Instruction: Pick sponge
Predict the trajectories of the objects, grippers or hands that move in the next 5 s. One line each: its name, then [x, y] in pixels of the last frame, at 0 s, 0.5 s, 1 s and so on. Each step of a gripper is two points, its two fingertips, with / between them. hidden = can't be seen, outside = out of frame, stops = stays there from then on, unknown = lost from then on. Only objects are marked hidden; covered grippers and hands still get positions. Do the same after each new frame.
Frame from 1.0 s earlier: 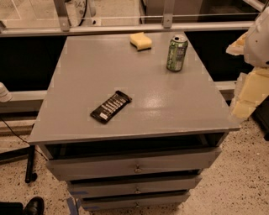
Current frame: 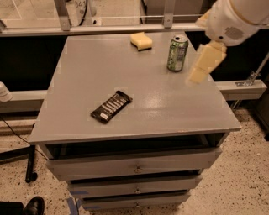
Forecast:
yellow sponge: [141, 41] [141, 41] [141, 41] [141, 41] [141, 41] [141, 41] [141, 41] [138, 42] [136, 42] [136, 41] [136, 38]
robot gripper: [190, 84]/[196, 23] [158, 49]/[170, 3] [147, 40]/[164, 3] [142, 47]/[161, 10] [131, 57]/[150, 26] [124, 56]/[145, 30] [119, 53]/[141, 33] [125, 53]/[140, 35] [130, 52]/[140, 37] [133, 49]/[139, 37] [135, 44]/[140, 34]

